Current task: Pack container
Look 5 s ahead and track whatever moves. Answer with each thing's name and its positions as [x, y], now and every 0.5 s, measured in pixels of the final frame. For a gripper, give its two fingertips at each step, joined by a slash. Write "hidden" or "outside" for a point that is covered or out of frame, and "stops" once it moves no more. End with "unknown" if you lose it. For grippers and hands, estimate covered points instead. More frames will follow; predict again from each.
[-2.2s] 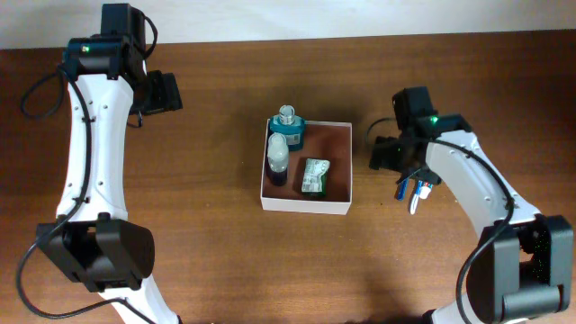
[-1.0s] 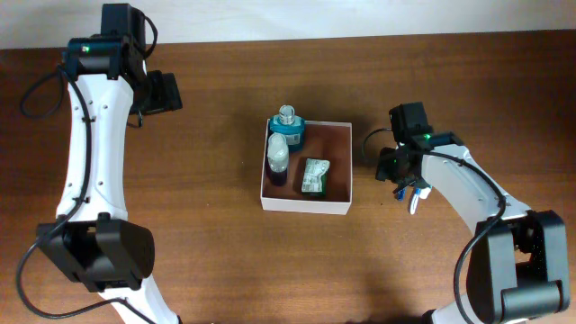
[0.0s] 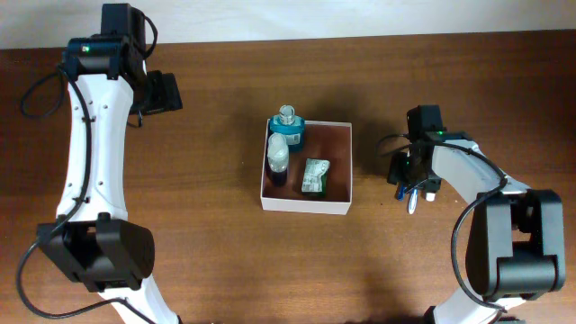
blue razor: [403, 176] [403, 176] [403, 176] [403, 176] [403, 176] [403, 176] [401, 174] [396, 171] [391, 166] [356, 162] [338, 163]
robot's right gripper: [394, 178]/[418, 183] [395, 182]/[418, 187] [397, 171]/[416, 176] [386, 172]/[405, 175] [385, 178]/[404, 181] [390, 176]/[403, 179] [396, 177]/[397, 178] [397, 183]/[397, 183] [396, 165]/[396, 165] [347, 161]/[347, 161] [333, 163]/[333, 163]

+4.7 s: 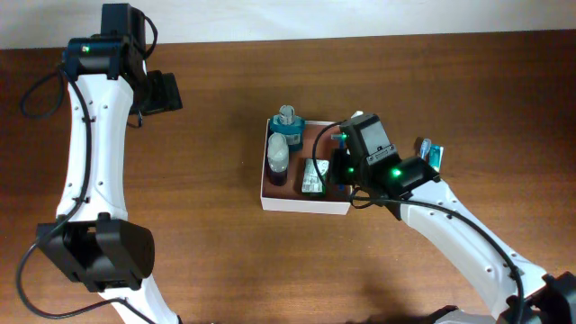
blue razor: [340, 162] [337, 164] [337, 165] [337, 175] stops
robot's right gripper: [338, 160]/[338, 160] [331, 163]/[331, 163] [324, 162]/[337, 163] [333, 156]/[346, 157] [390, 156]/[404, 160] [405, 156]/[424, 160] [408, 163]/[426, 167] [403, 168]/[421, 172] [409, 169]/[428, 173] [408, 171]/[426, 176] [414, 172]/[414, 172]

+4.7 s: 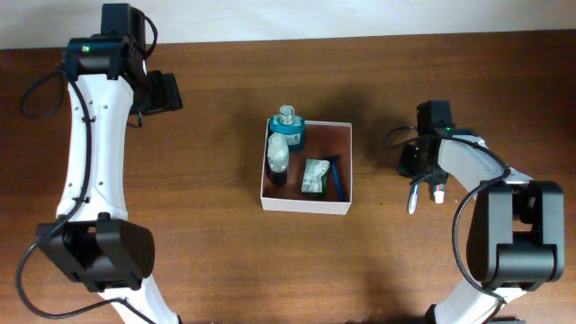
blue and white toothbrush: [419, 176] [410, 171] [401, 166] [368, 149] [332, 151] [321, 156] [316, 163] [317, 165] [318, 166] [314, 166] [306, 168]
robot's right gripper: [407, 171]/[423, 175] [415, 175]/[415, 175] [403, 163]/[403, 163] [364, 135]/[364, 135] [326, 139]/[326, 139] [319, 146]/[319, 146] [312, 155]/[312, 155] [313, 162]/[313, 162] [314, 161]/[314, 161] [310, 159]/[322, 159] [326, 147]/[340, 147]

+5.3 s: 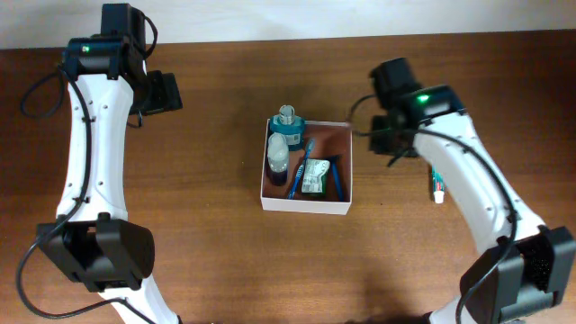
toothpaste tube: [437, 174] [437, 174] [437, 174] [437, 174] [437, 174] [437, 173] [435, 173] [435, 171] [418, 157] [366, 140] [327, 152]
robot's right gripper: [384, 145]/[399, 146] [443, 165]/[467, 171] [425, 186]/[461, 193] [421, 190]/[456, 194] [419, 193]/[453, 195] [418, 190]/[452, 192] [425, 191]/[433, 192] [429, 191]/[430, 191] [422, 169]/[423, 169] [360, 156]/[361, 157] [322, 169]/[323, 169]

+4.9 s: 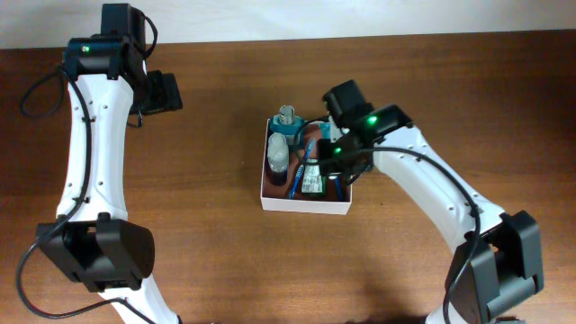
toothpaste tube: [328, 151] [323, 157] [324, 161] [328, 165] [340, 169] stops
robot's right gripper: [326, 168]/[327, 167] [321, 167]/[322, 167] [320, 174]/[321, 174] [315, 172]/[328, 171] [325, 147]/[346, 144] [416, 201]/[442, 197] outside/[561, 308] outside [457, 296]/[498, 265] [367, 230]/[402, 206] [353, 224]/[388, 206]

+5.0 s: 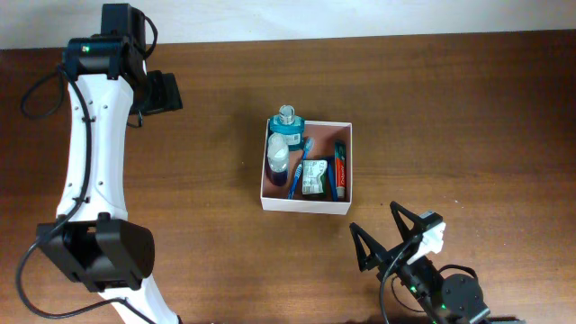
robot's left gripper: [121, 116]/[170, 105] [121, 116]/[170, 105] [121, 116]/[170, 105] [121, 116]/[170, 105] [121, 116]/[170, 105] [117, 110]/[167, 99] [37, 138]/[113, 117] outside/[56, 228] [63, 274]/[130, 255] [121, 220]/[172, 209] [139, 204]/[186, 197]
robot's right gripper: [353, 224]/[388, 206] [349, 225]/[384, 208] [349, 225]/[384, 208] [364, 214]/[400, 203] [370, 209]/[407, 201] stops

